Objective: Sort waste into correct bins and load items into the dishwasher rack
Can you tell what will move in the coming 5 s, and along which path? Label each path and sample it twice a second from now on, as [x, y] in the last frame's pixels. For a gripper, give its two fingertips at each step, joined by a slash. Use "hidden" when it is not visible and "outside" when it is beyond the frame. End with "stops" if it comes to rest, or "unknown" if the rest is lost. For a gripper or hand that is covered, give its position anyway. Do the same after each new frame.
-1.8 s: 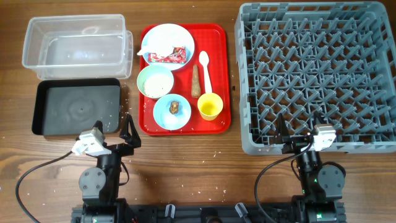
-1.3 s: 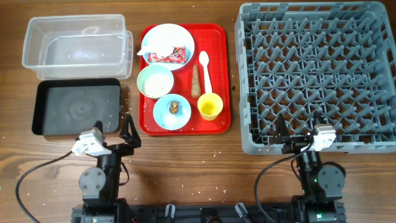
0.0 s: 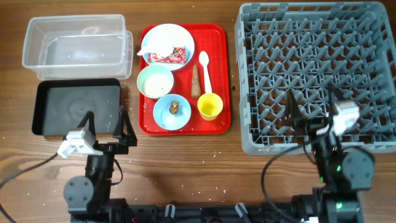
white crumpled napkin: [161, 44] [161, 44] hidden hidden hidden [103, 50] stops
red wrapper: [168, 55] [168, 55] [168, 55] hidden [99, 41] [107, 58] [109, 63] [109, 63] hidden hidden [109, 63]
green bowl: [155, 81] [155, 81] [155, 81] [155, 81] [155, 81] [155, 81] [155, 81] [155, 82] [152, 82] [120, 92] [85, 92]
white rice: [156, 85] [156, 85] [156, 85] [156, 85] [156, 85] [156, 85] [156, 85] [156, 87] [152, 87] [117, 99] [86, 116]
robot's left gripper: [92, 111]/[124, 109] [104, 41]/[137, 35] [167, 46]/[192, 52] [174, 49]/[174, 49] [108, 24]/[108, 24] [85, 39]/[112, 28] [152, 57]/[178, 55] [170, 82]/[179, 80] [172, 74]/[172, 74] [119, 78]/[119, 78] [82, 84]/[82, 84]
robot's right gripper: [289, 89]/[328, 83] [276, 51]/[310, 46] [272, 60]/[305, 56] [270, 61]/[303, 57] [271, 54]/[304, 50] [269, 53]/[301, 49] [268, 53]/[300, 49] stops

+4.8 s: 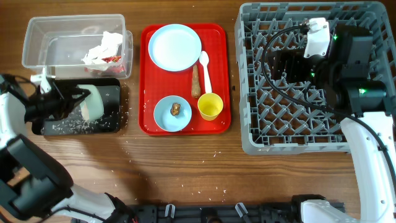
green bowl: [91, 102] [99, 85] [132, 78] [153, 75] [155, 80] stops
yellow cup: [210, 107] [210, 107] [210, 107] [210, 107] [210, 107] [212, 108] [214, 99] [209, 66] [206, 68] [248, 86] [278, 111]
robot's left gripper: [90, 92]/[90, 92] [62, 80]/[62, 80] [90, 74]/[90, 74] [172, 76]/[172, 76] [185, 100]/[197, 102] [197, 102]/[204, 102] [207, 104]/[207, 104] [195, 68]/[195, 68] [195, 69]/[195, 69] [191, 68]/[194, 65] [154, 82]/[167, 77]
robot's right gripper: [268, 56]/[299, 52] [267, 56]/[299, 52] [268, 55]/[299, 53] [267, 59]/[298, 57] [267, 60]/[298, 58] [267, 61]/[298, 60] [266, 63]/[296, 61] [236, 63]/[239, 49] [214, 76]/[213, 65] [241, 64]/[252, 64] [283, 116]/[303, 122]

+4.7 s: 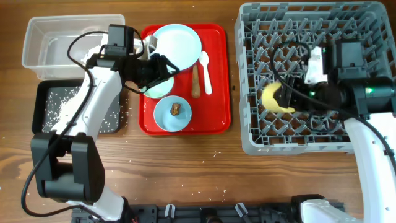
blue bowl: [173, 113] [173, 113] [173, 113] [154, 109] [122, 102] [91, 95] [75, 87] [106, 81] [159, 112] stops
brown food scrap: [176, 109] [176, 109] [176, 109] hidden hidden hidden [71, 98] [76, 112] stops
yellow cup: [277, 98] [279, 120] [280, 129] stops
robot's left gripper: [171, 75]/[180, 71] [153, 82]/[167, 77] [171, 91]/[185, 90] [193, 112]/[194, 112] [187, 99]/[187, 99] [90, 87]/[90, 87] [65, 80]/[65, 80] [96, 75]/[96, 75] [175, 109]/[175, 109] [170, 108]/[190, 108] [188, 75]/[209, 74]
robot's right gripper: [275, 93]/[295, 98] [280, 114]/[305, 120] [274, 58]/[305, 64] [273, 58]/[304, 63] [272, 59]/[304, 63] [272, 55]/[304, 59] stops

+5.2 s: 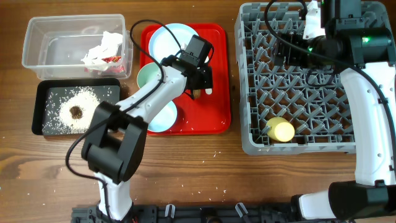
brown carrot: [196, 82] [196, 82] [196, 71] [109, 91] [87, 109] [90, 104] stops
white spoon: [206, 72] [206, 72] [206, 72] [206, 72] [206, 72] [206, 72] [206, 72] [206, 72] [208, 72] [217, 69] [248, 83]
robot's left gripper: [189, 81]/[208, 80] [193, 86]/[200, 85] [198, 72]/[200, 72] [104, 90]/[106, 88] [84, 116]/[87, 107] [91, 103]/[101, 92] [115, 83]/[130, 75] [106, 86]/[135, 73] stops
robot's right gripper: [272, 53]/[304, 56] [272, 53]/[304, 56] [272, 53]/[304, 56] [272, 49]/[304, 52] [271, 47]/[302, 50] [227, 37]/[257, 32] [199, 57]/[223, 52] [194, 59]/[212, 55] [202, 70]/[212, 68] [209, 74]/[210, 74] [287, 74]/[288, 75]

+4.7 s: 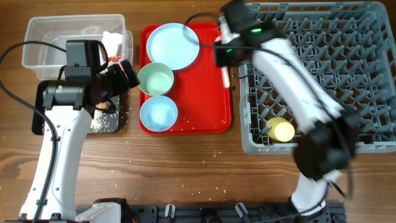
blue bowl: [159, 113] [159, 113] [159, 113] [159, 113] [159, 113] [173, 102] [260, 22] [283, 18] [296, 16] [292, 19] [286, 23]
white spoon: [224, 66] [270, 98] [280, 104] stops
robot's left gripper: [106, 88]/[135, 74] [105, 88]/[135, 74] [105, 88]/[135, 74] [99, 86]/[129, 73] [57, 82]/[90, 66] stops
robot's right gripper: [223, 59]/[223, 59] [290, 98]/[291, 100] [274, 48]/[299, 71] [176, 79]/[205, 82] [170, 104]/[184, 104] [183, 113]/[183, 113] [287, 27]/[288, 27] [307, 4]/[307, 4] [309, 11]/[309, 11] [312, 7]/[312, 7] [293, 18]/[293, 18]

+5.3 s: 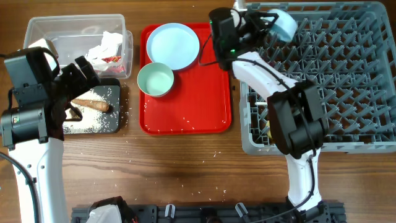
green bowl: [155, 79] [155, 79] [155, 79] [160, 83] [211, 75] [291, 57] [298, 61] [283, 76] [272, 85] stops
blue bowl: [282, 25] [268, 45] stops
robot's right gripper: [274, 23]/[278, 16] [259, 5]/outside [175, 44]/[188, 40] [174, 86]/[175, 86] [304, 53]/[304, 53] [312, 51]/[313, 51] [301, 54]/[301, 53] [270, 66]/[276, 50] [181, 63]/[203, 40] [187, 58]/[200, 61] [195, 69]/[201, 70]

